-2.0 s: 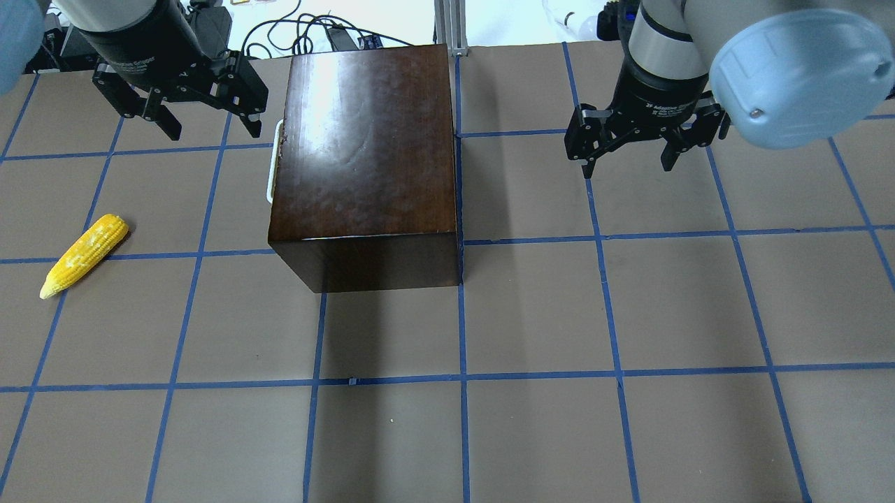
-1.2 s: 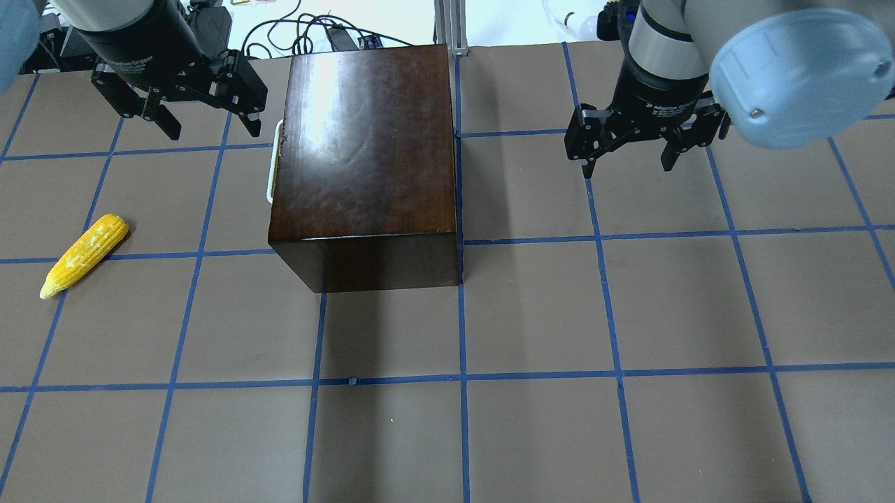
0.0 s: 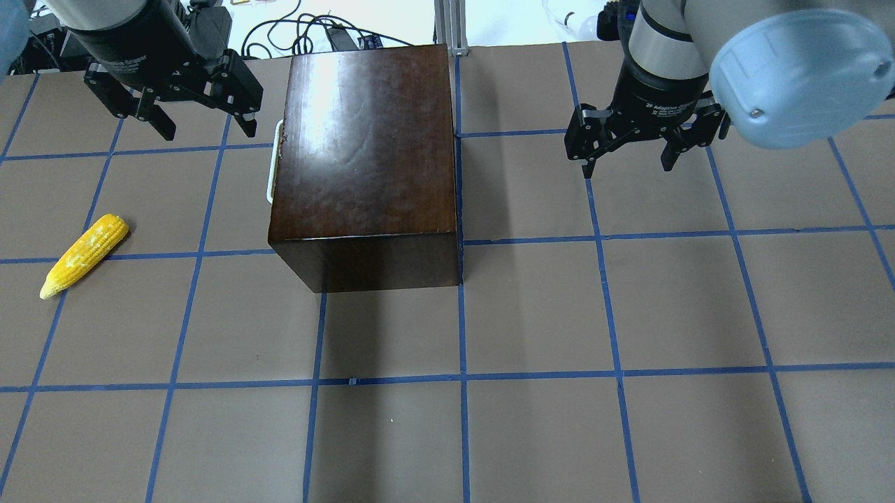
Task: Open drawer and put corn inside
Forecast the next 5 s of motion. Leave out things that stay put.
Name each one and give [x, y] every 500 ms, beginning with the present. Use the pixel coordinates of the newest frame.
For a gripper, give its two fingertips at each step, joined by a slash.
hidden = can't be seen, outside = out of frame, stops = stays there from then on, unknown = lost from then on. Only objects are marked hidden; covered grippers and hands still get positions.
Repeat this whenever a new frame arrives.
wooden drawer with white handle: [313, 165] [313, 165] [313, 165] [313, 165] [313, 165] [313, 165] [313, 165] [313, 165] [306, 165] [295, 166] [285, 166]
robot's left gripper: [173, 136]/[247, 132] [166, 136]/[239, 131] [160, 145]/[221, 134] [184, 157]/[236, 149] [209, 165]/[257, 157] [219, 172]/[266, 161] [229, 175]/[274, 161] [234, 177]/[278, 163] [236, 177]/[280, 166] [230, 171]/[273, 162] [210, 169]/[253, 157]

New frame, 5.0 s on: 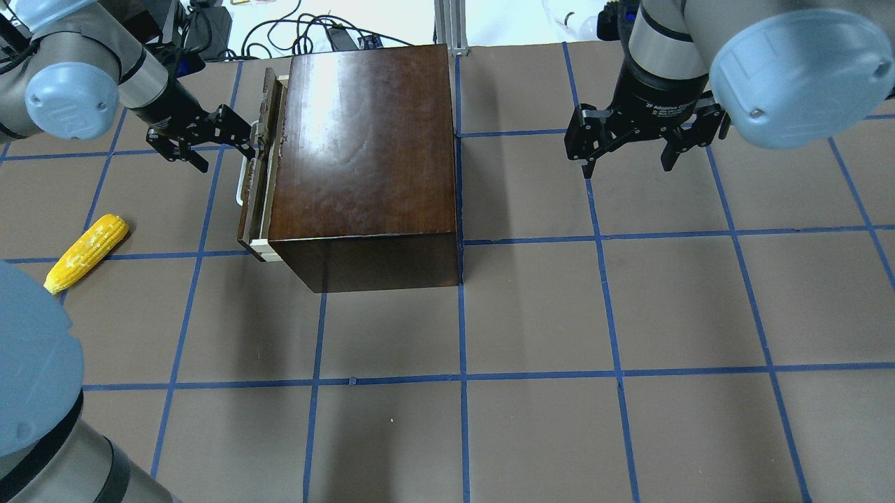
yellow corn cob: [85, 254] [85, 254] [85, 254] [85, 254] [85, 254] [85, 254] [85, 254] [85, 254] [85, 254] [84, 251] [76, 237]
wooden drawer with white handle: [284, 166] [266, 168] [250, 169] stops
robot's left gripper: [209, 168]/[252, 157] [187, 169]/[230, 156] [174, 169]/[217, 155] [160, 159]/[205, 145] [103, 173]/[147, 169] [64, 197]/[104, 209] [49, 220]/[77, 241] [68, 243]/[91, 268] [75, 246]/[95, 268] [81, 250]/[91, 260] [74, 235]/[81, 242]

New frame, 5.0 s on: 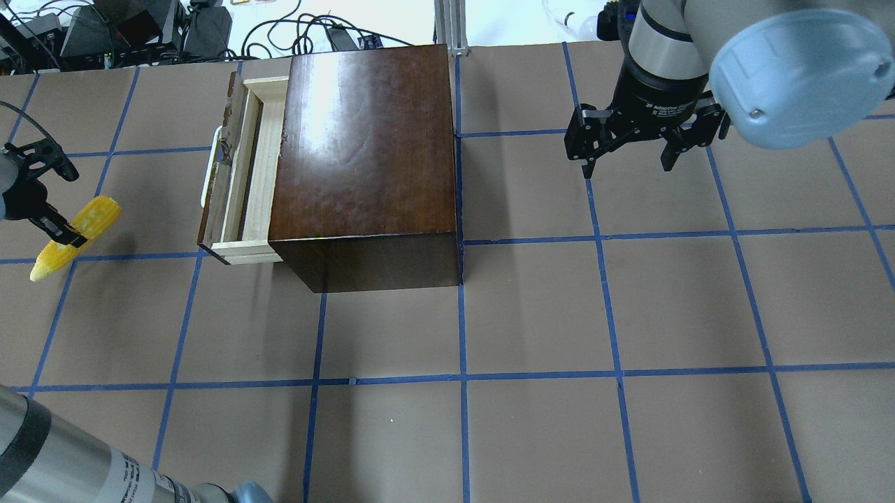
yellow corn cob: [76, 236] [89, 187] [138, 137] [174, 140] [211, 143] [237, 150] [248, 162] [258, 173] stops
robot's left gripper: [73, 233]/[80, 240] [83, 182]/[92, 189] [132, 139]/[144, 143] [186, 135]/[199, 135] [209, 140]/[223, 139] [232, 148]/[245, 146] [238, 155]/[254, 154] [217, 147]/[265, 143] [195, 128]/[254, 124] [184, 124]/[252, 123] [183, 147]/[254, 147]

